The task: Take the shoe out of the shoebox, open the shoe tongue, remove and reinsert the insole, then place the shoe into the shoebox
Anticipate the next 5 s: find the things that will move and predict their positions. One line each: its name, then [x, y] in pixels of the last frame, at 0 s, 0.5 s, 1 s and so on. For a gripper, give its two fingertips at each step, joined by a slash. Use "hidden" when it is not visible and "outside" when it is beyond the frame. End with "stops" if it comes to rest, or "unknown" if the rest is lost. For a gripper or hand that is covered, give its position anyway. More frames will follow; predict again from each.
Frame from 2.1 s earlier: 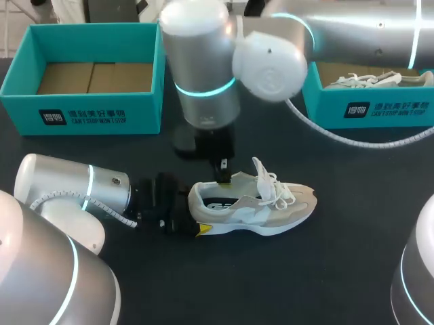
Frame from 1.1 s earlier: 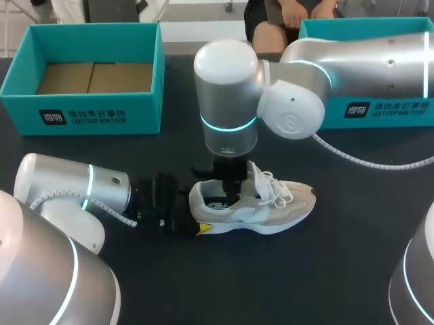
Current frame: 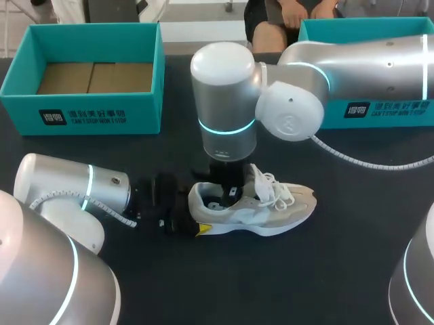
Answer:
black and blue insole: [252, 207] [253, 201] [251, 195] [240, 191] [229, 189] [226, 189] [226, 190] [226, 190] [226, 190] [222, 183] [216, 156]
robot's right gripper: [235, 211]/[235, 211] [248, 199]/[248, 198] [251, 189]/[251, 188] [232, 182]/[232, 182] [215, 177]/[215, 177] [210, 181]/[214, 171] [204, 185]/[209, 169] [202, 185]/[201, 173] [199, 193]/[196, 181] [196, 190]/[196, 189] [187, 141]/[187, 141]

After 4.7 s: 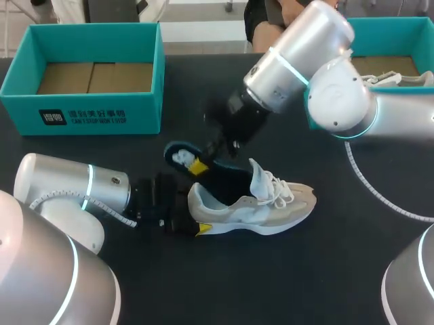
black and blue insole: [218, 178] [214, 137] [211, 112] [211, 107] [214, 84] [222, 67] [230, 70] [239, 78] [244, 89] [248, 102] [243, 110]
robot's right gripper: [193, 177]/[192, 176] [186, 106]/[186, 105] [184, 96]/[185, 95] [183, 90]/[183, 89] [191, 56]/[191, 56] [201, 33]/[201, 33] [219, 36]/[219, 36] [223, 42]/[223, 43] [223, 45]/[223, 45] [232, 53]/[232, 54] [226, 63]/[226, 64]

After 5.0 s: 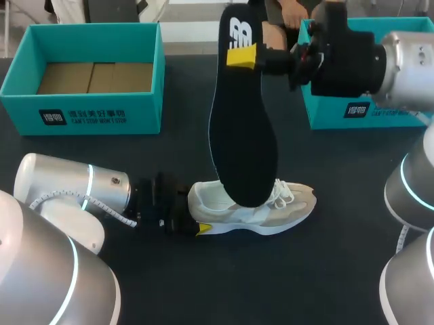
robot's left gripper: [205, 202]/[209, 229] [201, 198]/[206, 228] [194, 193]/[198, 222] [192, 188]/[193, 220] [190, 175]/[190, 208] [189, 173]/[189, 206] [195, 165]/[194, 196] [206, 170]/[207, 201] [221, 163]/[223, 193] [237, 174]/[239, 194] [239, 189]/[240, 196]

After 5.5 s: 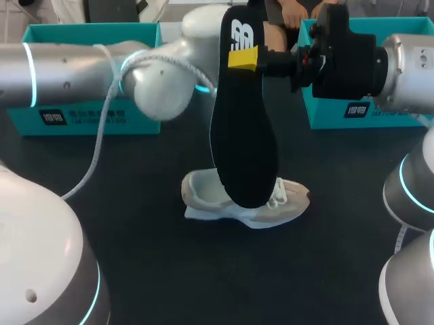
white and beige sneaker: [244, 196] [245, 191] [238, 182] [232, 173] [235, 173] [238, 187] [232, 200] [231, 207] stops
black and blue insole: [243, 112] [243, 112] [243, 112] [243, 112] [243, 112] [243, 112] [243, 112] [243, 112] [243, 112] [260, 93] [302, 65]
robot's left gripper: [237, 188]/[237, 190] [240, 179]/[240, 180] [233, 172]/[232, 173] [235, 166]/[234, 166] [234, 166]/[233, 165] [246, 180]/[244, 180] [239, 197]/[238, 197] [258, 189]/[237, 185] [269, 143]/[232, 145] [260, 114]/[221, 122] [250, 94]/[211, 111]
robot's right gripper: [228, 64]/[228, 65] [228, 64]/[228, 65] [228, 65]/[228, 65] [228, 64]/[228, 65] [228, 64]/[228, 65] [228, 65]/[228, 65] [228, 65]/[228, 65] [228, 65]/[228, 65] [228, 65]/[228, 65] [249, 46]/[249, 47] [302, 19]/[302, 20]

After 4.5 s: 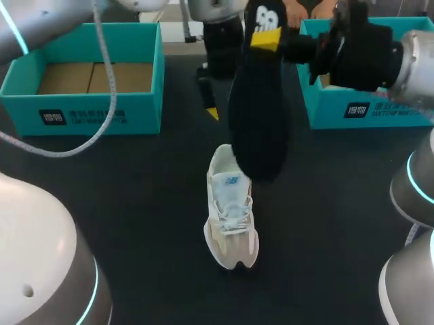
black and blue insole: [260, 93] [302, 65] [305, 63] [301, 67] [291, 79] [272, 89] [250, 90] [241, 96] [235, 97] [228, 98] [215, 97]
robot's left gripper: [260, 114]/[221, 122] [250, 94]/[211, 111] [240, 93]/[204, 113] [245, 87]/[213, 111] [232, 79]/[213, 108] [217, 69]/[215, 102] [228, 75]/[231, 108] [239, 76]/[241, 98] [247, 88]/[247, 92] [242, 93]/[242, 95] [225, 92]/[225, 94]
robot's right gripper: [249, 46]/[249, 47] [302, 19]/[302, 20] [301, 19]/[301, 20] [303, 21]/[303, 22] [292, 40]/[292, 41] [270, 54]/[270, 56] [245, 58]/[245, 59] [232, 62]/[232, 63] [228, 64]/[228, 65] [230, 60]/[229, 73] [250, 51]/[250, 88]

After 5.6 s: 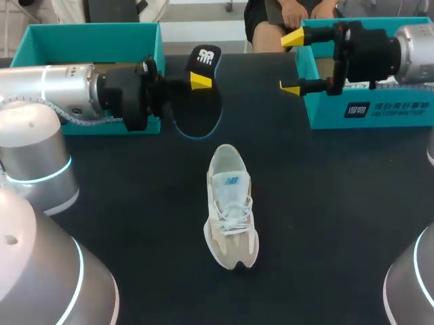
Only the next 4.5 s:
black and blue insole: [199, 94] [196, 95] [194, 97] [194, 79] [194, 75] [194, 83] [199, 100] [211, 113] [217, 119] [216, 118]
robot's left gripper: [211, 88]/[211, 90] [214, 90]/[214, 93] [210, 98]/[209, 101] [207, 88]/[206, 91] [207, 86]/[207, 88] [206, 85]/[206, 85] [209, 95]/[209, 94] [222, 105]/[222, 104] [227, 111]/[227, 109] [226, 108]/[226, 107]
robot's right gripper: [280, 49]/[280, 86] [281, 49]/[280, 87] [281, 49]/[280, 86] [281, 49]/[280, 86] [281, 49]/[280, 86] [281, 49]/[280, 86] [281, 49]/[280, 86] [263, 56]/[275, 93] [248, 55]/[269, 93] [248, 55]/[269, 91]

